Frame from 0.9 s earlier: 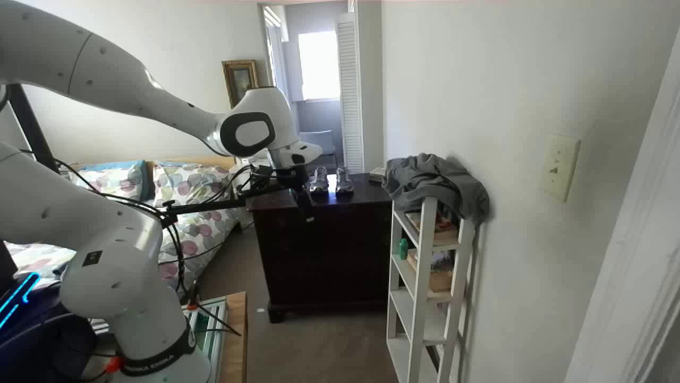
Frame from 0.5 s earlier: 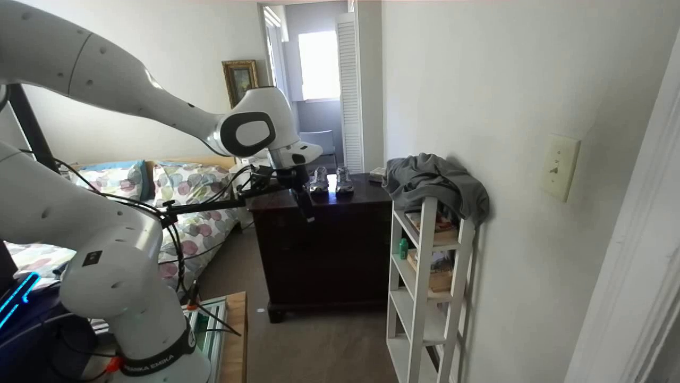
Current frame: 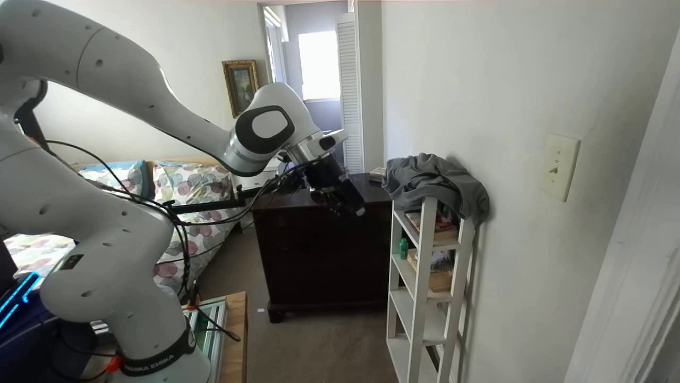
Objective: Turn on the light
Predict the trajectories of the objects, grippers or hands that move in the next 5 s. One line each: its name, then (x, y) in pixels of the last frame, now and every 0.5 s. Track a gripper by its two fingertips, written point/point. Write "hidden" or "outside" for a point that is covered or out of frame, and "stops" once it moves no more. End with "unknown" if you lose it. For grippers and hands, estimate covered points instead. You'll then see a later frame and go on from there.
gripper: (366, 224)/(351, 224) (417, 194)/(394, 210) (444, 146)/(425, 177) (446, 144)/(426, 175) (461, 132)/(444, 171) (482, 127)/(474, 171) (504, 138)/(498, 180) (508, 117)/(506, 158) (527, 131)/(524, 174) (532, 130)/(528, 173) (536, 127)/(532, 169)

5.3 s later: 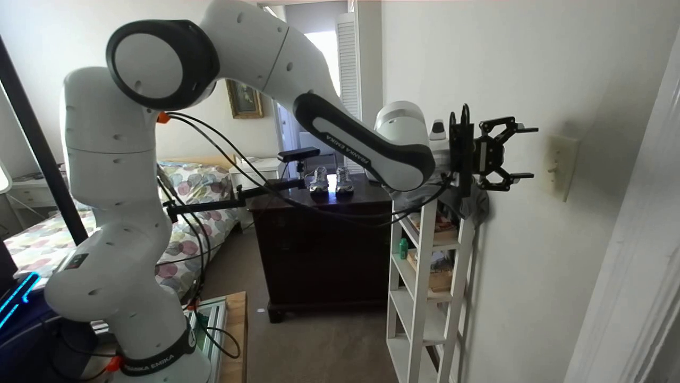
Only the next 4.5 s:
gripper: (536, 131)/(532, 173) (536, 130)/(535, 172) (537, 131)/(537, 173) (545, 136)/(545, 178) (548, 133)/(549, 175) (555, 133)/(555, 172) (557, 143)/(557, 166) (544, 165)/(535, 203) (514, 195)/(491, 226) (491, 251)/(459, 271)

